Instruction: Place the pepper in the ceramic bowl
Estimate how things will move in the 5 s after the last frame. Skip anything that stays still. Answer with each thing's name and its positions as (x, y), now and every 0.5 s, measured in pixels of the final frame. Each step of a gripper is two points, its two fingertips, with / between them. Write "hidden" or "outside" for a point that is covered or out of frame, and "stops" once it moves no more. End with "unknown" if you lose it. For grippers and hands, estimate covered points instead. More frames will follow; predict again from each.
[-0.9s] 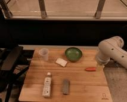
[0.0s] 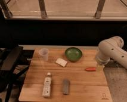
robot's right gripper: (97, 72)/(94, 61) (97, 72)/(94, 61) (97, 72)/(94, 61) (95, 72)/(92, 61) (93, 72)/(90, 61) (92, 72)/(89, 62) (91, 72)/(87, 62) (91, 73)/(88, 63) (94, 74)/(91, 64) (91, 73)/(88, 64) (90, 73)/(86, 64)

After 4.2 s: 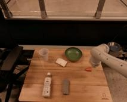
robot's right gripper: (93, 74)/(89, 64) (92, 74)/(88, 64) (90, 73)/(87, 64) (89, 73)/(86, 64) (94, 74)/(91, 64) (95, 73)/(93, 65) (94, 70)/(93, 65) (90, 66)/(90, 63) (91, 69)/(89, 61) (95, 74)/(92, 63) (95, 77)/(92, 67)

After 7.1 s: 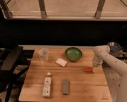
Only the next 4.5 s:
red pepper: (89, 70) (88, 67) (87, 65) (85, 63) (82, 61) (80, 59) (77, 57) (76, 56) (75, 55) (74, 54)
robot's right gripper: (94, 74)/(92, 68) (93, 71)/(91, 66) (91, 67)/(90, 64) (90, 66)/(89, 63) (86, 62)/(85, 59) (83, 60)/(82, 57) (81, 58)/(80, 56) (80, 57)/(79, 55) (79, 56)/(78, 54) (78, 57)/(77, 53)

